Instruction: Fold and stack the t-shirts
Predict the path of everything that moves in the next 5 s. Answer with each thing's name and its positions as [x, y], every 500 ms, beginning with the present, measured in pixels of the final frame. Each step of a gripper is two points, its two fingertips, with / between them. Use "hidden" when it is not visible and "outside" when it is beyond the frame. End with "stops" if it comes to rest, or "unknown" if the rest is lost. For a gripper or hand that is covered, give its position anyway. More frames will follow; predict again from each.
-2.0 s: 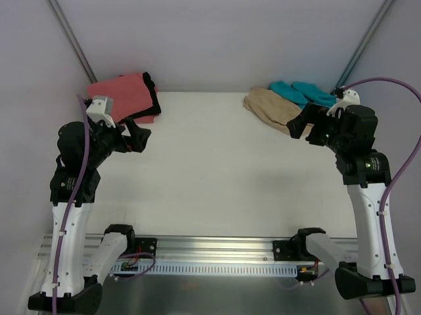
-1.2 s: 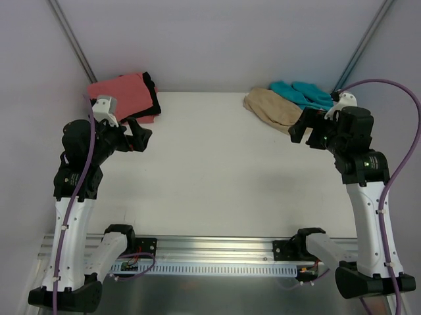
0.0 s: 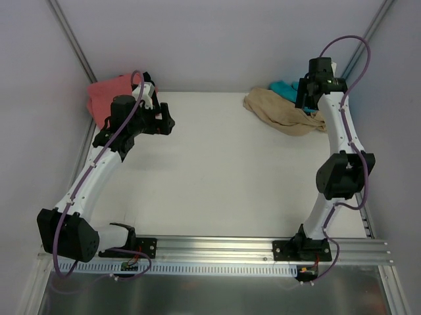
tan t-shirt: [284, 114] [284, 114] [284, 114] [284, 114] [286, 113] [301, 112] [299, 134] [297, 155] [294, 166] [297, 172] [297, 172]
teal t-shirt: [304, 96] [304, 96] [304, 96] [304, 96] [304, 97] [307, 99] [311, 112] [315, 124] [315, 131] stops
robot's left gripper: [152, 119]/[174, 122] [155, 121]/[176, 123] [157, 126]/[178, 127] [157, 125]/[178, 126] [158, 125]/[179, 126] [163, 122]/[183, 124] [166, 126]/[185, 127] [166, 125]/[185, 127] [193, 129]/[208, 128] [196, 125]/[210, 124] [189, 125]/[205, 124]
robot's right gripper: [306, 108]/[331, 111] [311, 116]/[331, 122] [315, 114]/[325, 117] [322, 117]/[325, 118] [329, 116]/[329, 116] [358, 96]/[358, 96] [357, 123]/[357, 123] [350, 162]/[350, 162] [323, 195]/[323, 195] [312, 164]/[333, 181] [305, 132]/[320, 146]

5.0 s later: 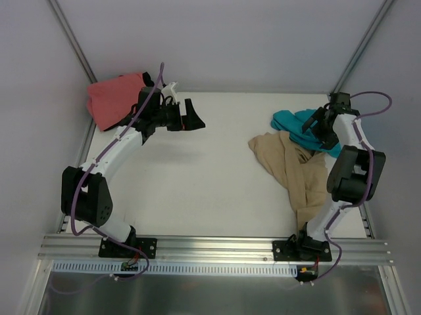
tan t-shirt: [297, 172] [297, 172] [298, 167] [299, 160] [300, 154] stops
teal t-shirt: [315, 131] [315, 131] [315, 125] [315, 118] [316, 110] [317, 109] stops
robot's left gripper: [189, 125]/[205, 124] [186, 124]/[203, 124] [187, 121]/[205, 120] [185, 124]/[202, 123] [180, 126]/[199, 125] [180, 126]/[199, 124] [184, 123]/[202, 121] [195, 119]/[210, 118] [196, 139]/[209, 138] stops
robot's right gripper: [305, 132]/[320, 146] [309, 119]/[319, 128] [307, 123]/[321, 134] [311, 132]/[319, 139] [318, 113]/[318, 113] [323, 90]/[324, 90] [317, 87]/[333, 100] [327, 150]/[348, 166] [321, 176]/[342, 190] [317, 181]/[337, 192] [320, 170]/[339, 179]

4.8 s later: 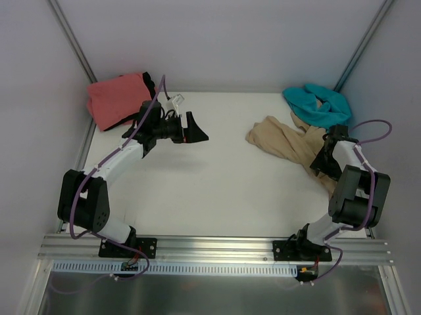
tan t-shirt: [301, 151] [301, 151] [301, 151] [301, 151] [303, 150] [302, 151] [302, 152] [302, 152] [302, 152] [299, 152] [286, 155]
robot's left gripper: [195, 137]/[208, 137] [194, 140]/[208, 139] [194, 140]/[208, 139] [194, 139]/[207, 139] [214, 124]/[226, 121] [250, 124]/[263, 124] [249, 138]/[263, 139] [238, 131]/[252, 132] [245, 134]/[258, 133] [256, 142]/[256, 142] [201, 136]/[201, 136]
robot's right gripper: [318, 175]/[338, 185] [322, 169]/[339, 178] [327, 176]/[334, 179] [332, 179]/[332, 179] [347, 166]/[347, 166] [338, 175]/[338, 175] [335, 176]/[335, 176] [333, 177]/[333, 177] [332, 178]/[332, 178] [332, 178]/[332, 178] [331, 175]/[331, 175]

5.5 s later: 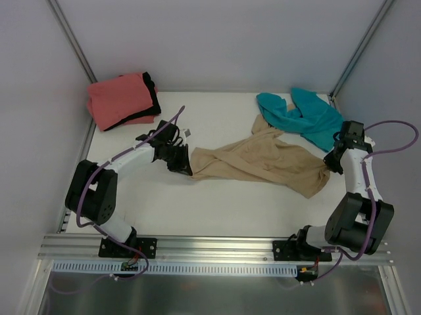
tan t-shirt: [266, 161] [264, 162] [263, 162] [262, 162] [262, 162] [261, 162] [257, 132] [250, 116] [246, 125] [234, 149] [226, 147]
robot's left gripper: [191, 173]/[192, 173] [182, 162]/[201, 161] [193, 144]/[211, 142] [190, 158]/[208, 156] [192, 152]/[210, 151] [200, 153]/[200, 153] [185, 101]/[186, 101] [160, 89]/[161, 89] [122, 68]/[122, 69] [82, 87]/[83, 88] [123, 93]/[124, 93]
robot's right gripper: [331, 168]/[331, 168] [330, 168]/[330, 168] [330, 163]/[330, 163] [330, 163]/[330, 163] [329, 163]/[329, 163] [328, 164]/[328, 164] [338, 127]/[338, 127] [369, 65]/[369, 65] [395, 49]/[395, 49] [403, 87]/[403, 87] [355, 84]/[355, 84]

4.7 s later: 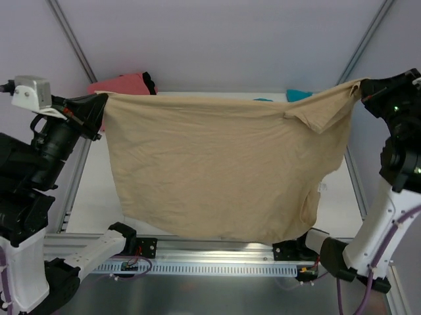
tan t-shirt: [225, 163] [231, 133] [247, 115] [228, 171] [225, 208] [233, 184] [227, 173] [227, 160] stops
teal t-shirt: [300, 120] [300, 120] [300, 120] [300, 120] [300, 120] [300, 120] [297, 120] [293, 119] [294, 119] [297, 119] [301, 110]
robot's left gripper: [104, 92]/[105, 92] [137, 74]/[138, 74] [141, 60]/[142, 60] [43, 132]/[44, 133] [104, 130]/[105, 131] [157, 114]/[158, 114] [151, 115]/[151, 115] [150, 105]/[170, 104] [140, 93]/[163, 89] [148, 75]/[169, 67] [149, 75]/[171, 67]
robot's right gripper: [367, 81]/[367, 81] [368, 65]/[368, 65] [374, 53]/[374, 53] [420, 121]/[420, 121] [385, 106]/[385, 106] [335, 113]/[335, 113] [293, 110]/[293, 110] [276, 78]/[290, 87] [297, 94]/[316, 104] [303, 123]/[319, 134] [315, 116]/[315, 116]

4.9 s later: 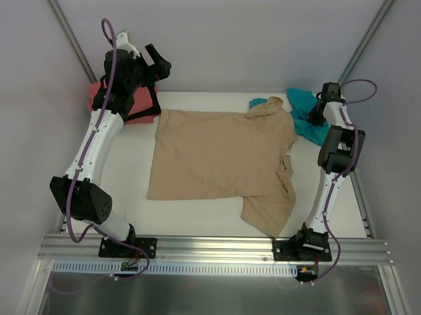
teal t-shirt: [298, 117] [308, 92] [326, 90] [339, 96] [335, 110] [336, 112] stops
robot's left gripper: [148, 72]/[170, 64] [151, 79]/[172, 72] [154, 81]/[175, 75] [159, 79]/[179, 73] [159, 81]/[180, 75] [166, 95]/[185, 89] [170, 98]/[188, 92] [170, 99]/[188, 93] [170, 100]/[188, 95] [170, 96]/[188, 91] [170, 96]/[188, 91]
robot's right gripper: [311, 123]/[311, 124] [337, 72]/[337, 72] [361, 52]/[361, 52] [359, 58]/[382, 67] [351, 57]/[373, 67] [305, 72]/[319, 84] [281, 99]/[288, 112] [278, 101]/[280, 105] [278, 97]/[282, 105] [289, 94]/[293, 102] [286, 92]/[289, 100]

